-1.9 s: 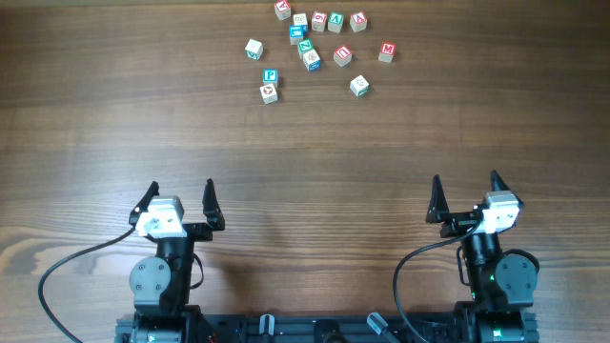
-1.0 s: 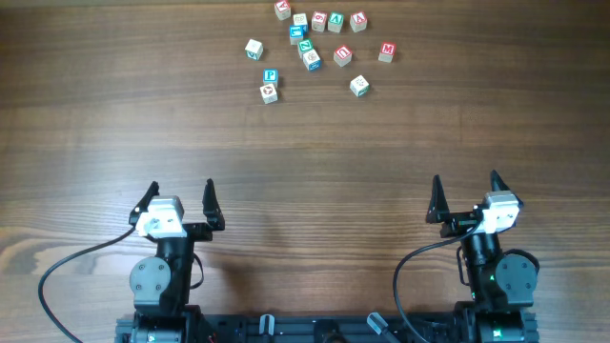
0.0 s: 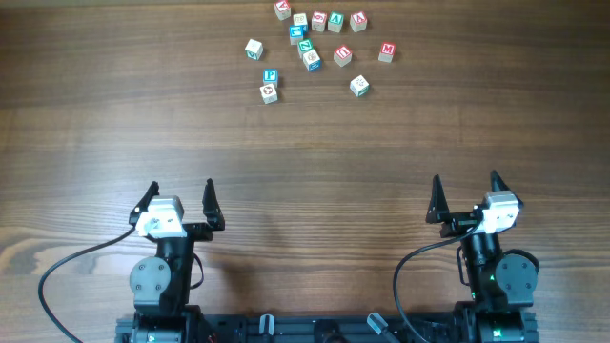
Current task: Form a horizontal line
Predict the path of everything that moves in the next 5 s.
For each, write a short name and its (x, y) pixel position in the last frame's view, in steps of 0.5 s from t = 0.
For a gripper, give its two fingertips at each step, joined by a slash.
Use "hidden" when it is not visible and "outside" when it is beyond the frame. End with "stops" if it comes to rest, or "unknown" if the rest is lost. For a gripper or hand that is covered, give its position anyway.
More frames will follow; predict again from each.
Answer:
left gripper: (154, 182)/(210, 179) (152, 172)/(210, 174) (144, 129)/(208, 138) (173, 45)/(235, 53) (248, 9)/(291, 9) (283, 27)/(317, 26) (294, 42)/(328, 43) (292, 49)/(324, 50) (292, 50)/(322, 50) (296, 49)/(315, 49) (297, 46)/(315, 46)

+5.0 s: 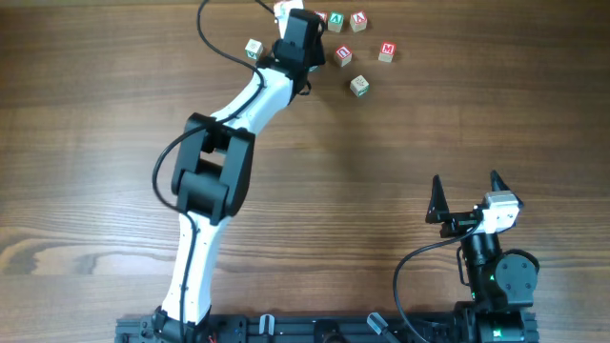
left gripper: (297, 46)/(315, 46) (280, 49)/(298, 47) (300, 115)/(319, 114) (305, 133)/(326, 133) (305, 138)/(327, 138) (305, 142)/(329, 143) (280, 123)/(306, 123) (248, 98)/(277, 96) (242, 93)/(271, 91) stops
right gripper: (437, 174)/(494, 171) (437, 174)/(494, 171) (437, 174)/(494, 171) (437, 174)/(494, 171) (437, 174)/(494, 171) (437, 174)/(494, 171) (435, 178)/(475, 171) (432, 182)/(453, 171) (420, 145)/(421, 119) (385, 68)/(392, 38) (373, 61)/(379, 35)

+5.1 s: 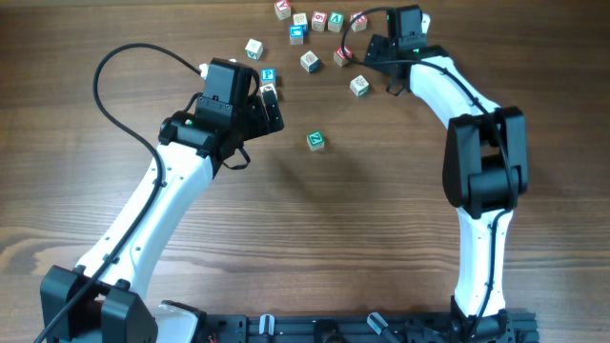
right gripper: (372, 64)/(377, 38) (379, 62)/(384, 39) (381, 61)/(384, 44) (400, 44)/(404, 25) (376, 84)/(379, 66) (340, 140)/(343, 123) (340, 125)/(343, 103) (339, 111)/(342, 84) (345, 78)/(347, 46) (328, 60)/(331, 28) (325, 61)/(328, 30)

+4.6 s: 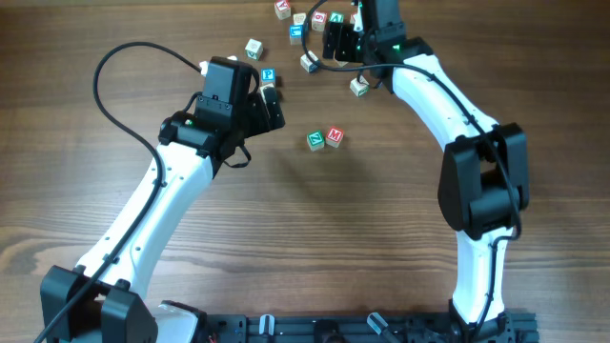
red letter U block: (342, 55) hidden hidden hidden hidden hidden hidden (358, 144) (355, 142) (351, 141) (347, 139)
left gripper: (244, 91)/(272, 89) (247, 92)/(274, 89) (250, 93)/(276, 90) (252, 93)/(277, 91) (256, 96)/(278, 93) (267, 107)/(282, 104) (278, 123)/(289, 121) (289, 139)/(295, 137) (293, 139)/(300, 138) (298, 140)/(304, 138) (302, 140)/(308, 138)
right gripper: (325, 56)/(328, 25) (325, 62)/(328, 32) (326, 68)/(329, 39) (340, 66)/(342, 47) (359, 55)/(360, 35) (381, 59)/(383, 37) (369, 106)/(371, 86) (357, 152)/(360, 134) (354, 151)/(356, 133) (350, 149)/(353, 132) (346, 148)/(349, 131)

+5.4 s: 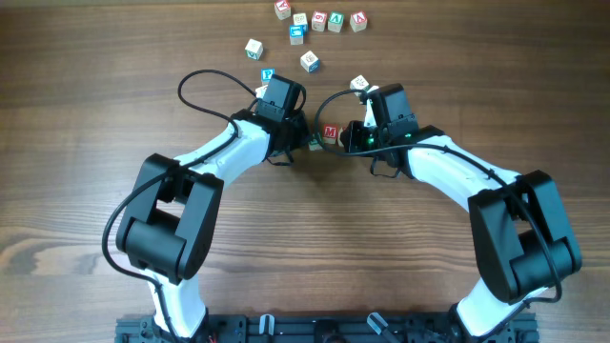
left gripper: (304, 139)/(310, 137) (301, 137)/(307, 135) (286, 130)/(292, 128) (264, 131)/(269, 126) (228, 129)/(233, 122) (223, 131)/(229, 124) (225, 135)/(233, 128) (227, 137)/(236, 131) (225, 142)/(232, 132) (238, 142)/(240, 129) (258, 139)/(260, 127)
right gripper: (345, 147)/(348, 130) (338, 144)/(340, 127) (333, 148)/(335, 124) (331, 140)/(334, 115) (331, 87)/(333, 69) (326, 92)/(329, 81) (320, 112)/(324, 106) (315, 129)/(320, 127) (317, 120)/(323, 118) (331, 129)/(336, 125) (341, 151)/(345, 147)

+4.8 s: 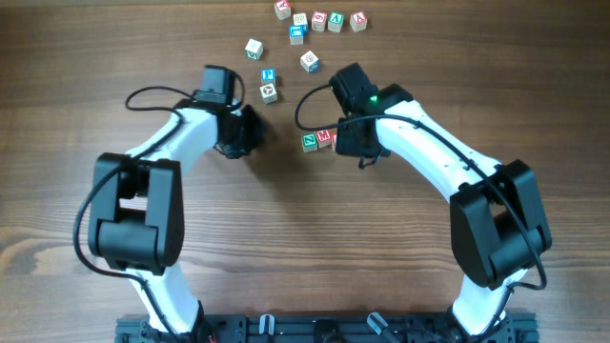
right gripper: (342, 149)/(346, 145) (339, 153)/(343, 150) (336, 152)/(340, 150) (334, 150)/(339, 147) (333, 149)/(337, 146) (333, 147)/(337, 144) (333, 145)/(337, 142) (332, 144)/(336, 141) (331, 144)/(335, 141) (330, 151)/(335, 148) (335, 152)/(340, 149)

